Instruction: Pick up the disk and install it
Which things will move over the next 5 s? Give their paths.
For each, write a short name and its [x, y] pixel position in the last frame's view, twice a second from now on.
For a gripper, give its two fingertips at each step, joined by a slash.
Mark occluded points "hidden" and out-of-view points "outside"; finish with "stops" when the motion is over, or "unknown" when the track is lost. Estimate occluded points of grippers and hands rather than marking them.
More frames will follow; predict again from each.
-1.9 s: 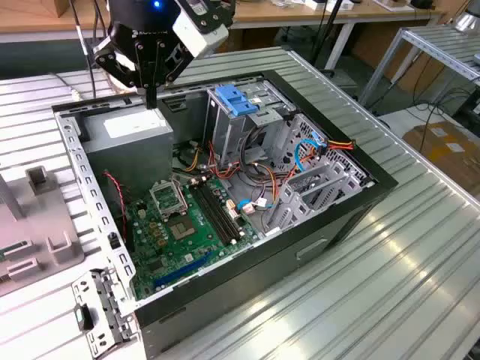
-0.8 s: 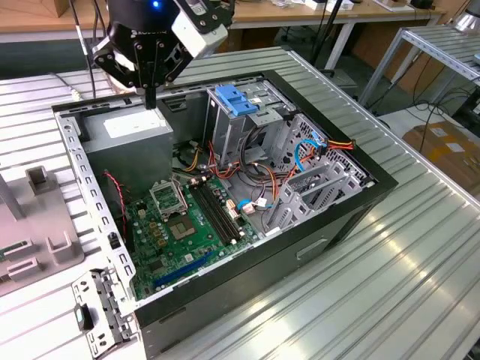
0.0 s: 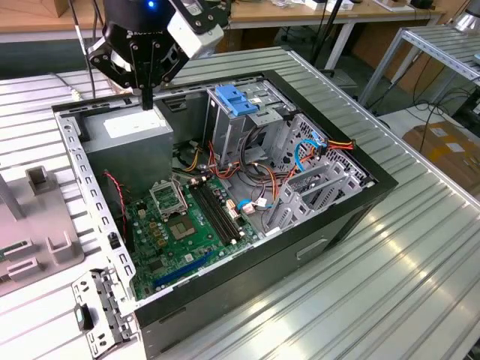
gripper: [150, 109]/[150, 109] [148, 110]/[147, 110] [146, 110]/[146, 110] [144, 111]/[144, 111] [143, 111]/[142, 111] [141, 111]/[141, 111] [140, 112]/[139, 112] [138, 112]/[137, 112] [136, 113]/[136, 113] [134, 113]/[134, 113] [132, 114]/[131, 114]

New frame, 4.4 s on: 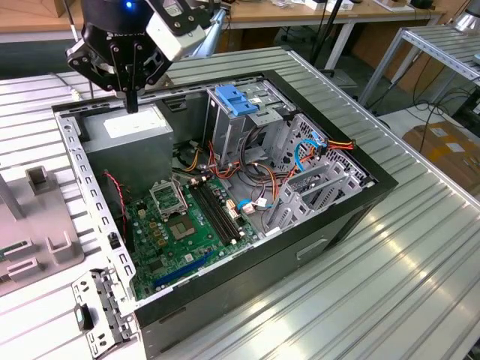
gripper: [134, 113]/[134, 113] [132, 113]/[132, 114] [129, 114]/[129, 114] [127, 115]/[126, 115] [124, 115]/[123, 115] [120, 116]/[120, 116] [115, 117]/[115, 117] [109, 118]/[109, 119] [104, 120]/[103, 120] [98, 121]/[98, 121] [92, 122]/[92, 123]

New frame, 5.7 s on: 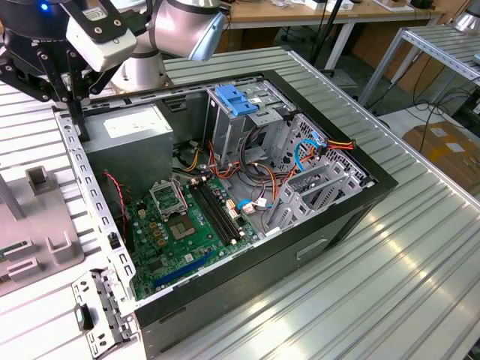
gripper: [83, 125]/[82, 125] [77, 126]/[77, 126] [71, 127]/[71, 127] [66, 129]/[65, 129] [60, 130]/[59, 130] [54, 132]/[54, 132] [49, 133]/[49, 133] [44, 134]/[43, 134] [38, 135]/[38, 135] [32, 137]/[31, 137] [24, 139]/[24, 139]

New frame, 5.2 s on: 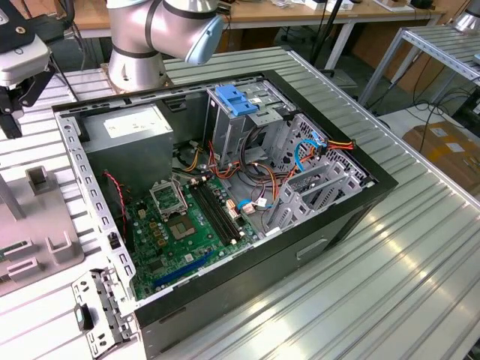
gripper: [21, 140]/[21, 140] [14, 141]/[14, 141] [6, 143]/[5, 144] outside outside outside outside outside outside outside outside

